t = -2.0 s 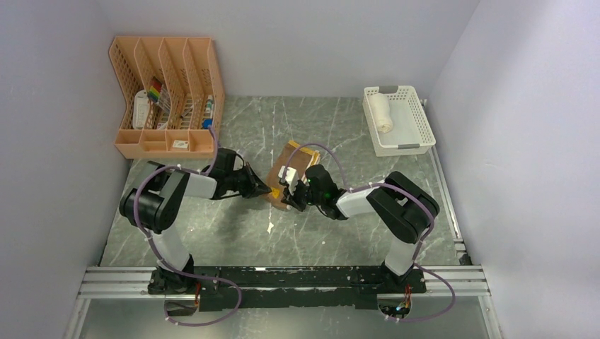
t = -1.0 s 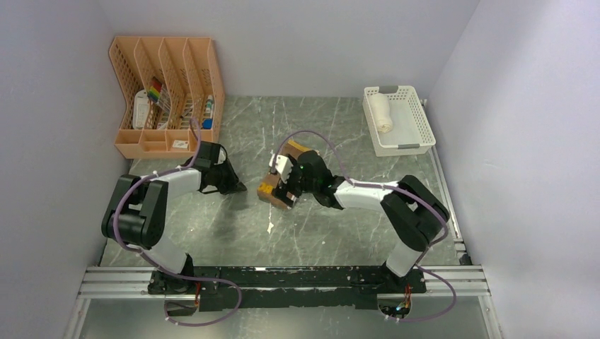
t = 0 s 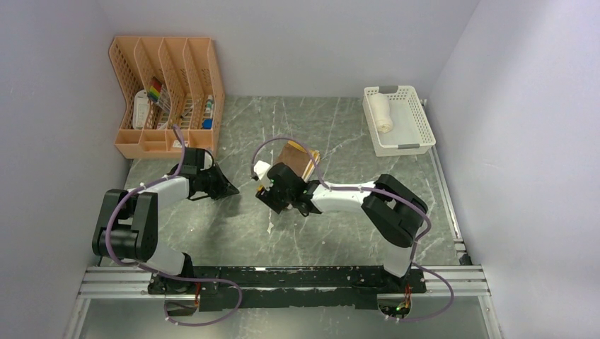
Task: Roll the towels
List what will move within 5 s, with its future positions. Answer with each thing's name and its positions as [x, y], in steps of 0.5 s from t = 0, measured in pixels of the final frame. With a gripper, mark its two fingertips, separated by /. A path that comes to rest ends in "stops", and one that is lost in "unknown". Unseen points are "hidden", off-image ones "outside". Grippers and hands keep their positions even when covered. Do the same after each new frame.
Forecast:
brown and yellow towel: [289, 174] [289, 174] [289, 174] [281, 183] [272, 194] [273, 194] [274, 194] [276, 193] stops
robot's left gripper: [237, 191]/[237, 191] [237, 191]/[237, 191] [236, 189]/[236, 189] [236, 182]/[236, 182] [241, 179]/[241, 179] [258, 203]/[258, 203] [261, 213]/[261, 213] [263, 209]/[263, 209] [265, 203]/[265, 203] stops
robot's right gripper: [270, 202]/[280, 188] [272, 205]/[280, 190] [277, 196]/[278, 195] [265, 219]/[266, 218] [266, 219]/[267, 219] [267, 218]/[268, 218] [267, 217]/[268, 217] [267, 216]/[269, 216] [275, 188]/[282, 184] [271, 216]/[276, 206] [280, 217]/[283, 213]

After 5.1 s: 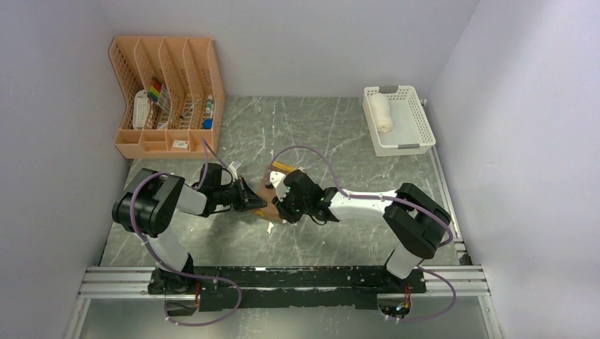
brown and yellow towel: [278, 192] [278, 192] [278, 191] [278, 191] [277, 191] [270, 199] [263, 208] [263, 207] [264, 206] stops
robot's left gripper: [266, 204]/[266, 204] [266, 204]/[266, 204] [266, 204]/[266, 204] [266, 203]/[266, 203] [260, 196]/[260, 196] [231, 159]/[235, 157] [223, 169]/[228, 166] [237, 193]/[239, 191] [256, 214]/[256, 214] [258, 214]/[258, 214] [261, 210]/[261, 210]
robot's right gripper: [281, 216]/[284, 212] [274, 204]/[281, 194] [270, 226]/[275, 212] [272, 223]/[277, 212] [274, 215]/[276, 213] [263, 225]/[265, 223] [264, 231]/[265, 231] [264, 227]/[265, 227] [264, 225]/[265, 225] [265, 223]/[266, 223] [265, 216]/[270, 216]

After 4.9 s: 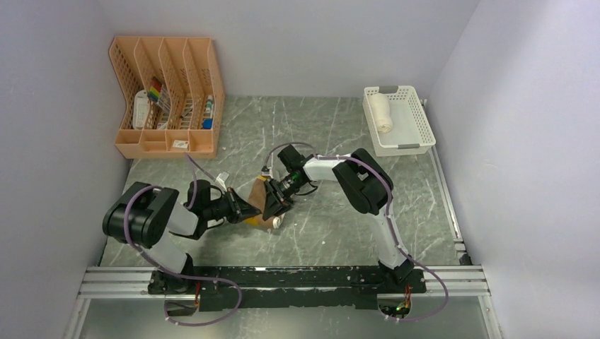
robot's left gripper: [260, 211]/[260, 211] [262, 208]/[262, 208] [261, 207]/[261, 207] [262, 206]/[262, 206] [262, 205]/[262, 205] [260, 193]/[260, 193] [249, 179]/[250, 179] [254, 203]/[254, 203] [255, 202]/[255, 202] [256, 199]/[256, 199] [257, 192]/[257, 192]
robot's right gripper: [264, 218]/[268, 220] [268, 196]/[279, 183] [266, 227]/[272, 209] [266, 223]/[272, 206] [266, 228]/[271, 216] [269, 224]/[271, 220] [270, 221]/[273, 219] [271, 220]/[274, 218] [266, 201]/[278, 186] [264, 219]/[272, 202] [268, 218]/[275, 206]

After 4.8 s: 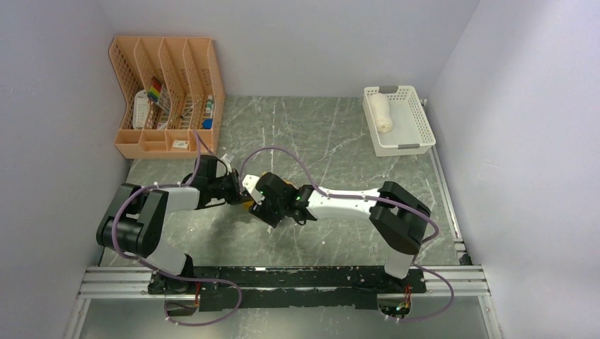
brown and yellow towel: [269, 198] [268, 198] [271, 193] [274, 190] [274, 190] [274, 190] [274, 190] [274, 190] [275, 188] [278, 186] [280, 186]
robot's left gripper: [257, 197]/[257, 197] [250, 178]/[250, 178] [248, 189]/[249, 189] [260, 193]/[261, 192] [263, 188]/[263, 188] [264, 188]/[264, 188] [264, 187]/[264, 187] [259, 181]/[260, 181] [248, 168]/[249, 168] [260, 178]/[261, 178] [267, 180]/[268, 180]
robot's right gripper: [265, 218]/[273, 204] [269, 215]/[274, 208] [273, 203]/[276, 200] [270, 206]/[272, 205] [270, 201]/[279, 195] [262, 204]/[273, 188] [268, 205]/[276, 192] [269, 206]/[274, 198] [276, 195]/[279, 192] [281, 193]/[283, 193] [281, 193]/[285, 193]

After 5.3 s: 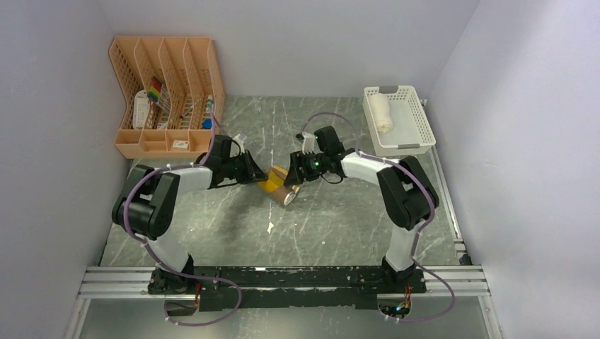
brown and yellow towel: [280, 185] [280, 184] [280, 184] [283, 180] [286, 178] [288, 176] stops
robot's left gripper: [268, 178]/[268, 178] [268, 176]/[269, 176] [270, 174]/[270, 174] [268, 162]/[268, 161] [270, 169]/[270, 168] [276, 170]/[277, 170] [282, 168]/[282, 168] stops
robot's right gripper: [284, 184]/[294, 181] [268, 195]/[279, 183] [274, 198]/[283, 186] [282, 189]/[291, 182] [284, 183]/[292, 180] [284, 182]/[294, 178] [280, 183]/[297, 169] [282, 184]/[299, 169] [284, 185]/[302, 172] [283, 182]/[305, 170] [284, 181]/[307, 172]

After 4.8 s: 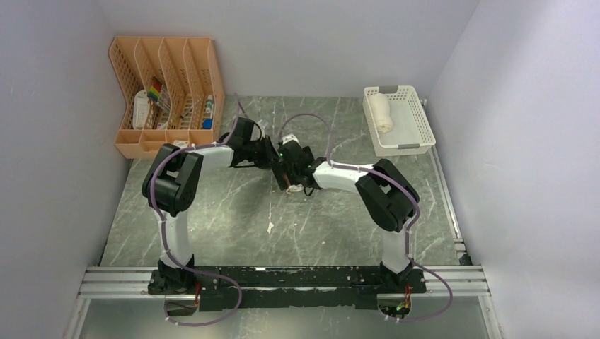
brown and yellow towel: [291, 174] [293, 173] [296, 172] [299, 168] [310, 152] [342, 117] [405, 81] [415, 94] [411, 94] [407, 99] [402, 104]
robot's left gripper: [285, 166]/[285, 166] [285, 166]/[285, 165] [284, 167]/[285, 167] [284, 168]/[285, 168] [273, 157]/[274, 157] [243, 129]/[245, 128] [237, 130]/[238, 129] stops
robot's right gripper: [283, 181]/[307, 171] [285, 178]/[308, 171] [287, 176]/[306, 172] [289, 177]/[302, 174] [294, 175]/[303, 172] [340, 111]/[348, 110] [405, 88]/[414, 89] [418, 95]/[425, 94] [410, 102]/[417, 101] [406, 103]/[413, 101] [400, 109]/[409, 106]

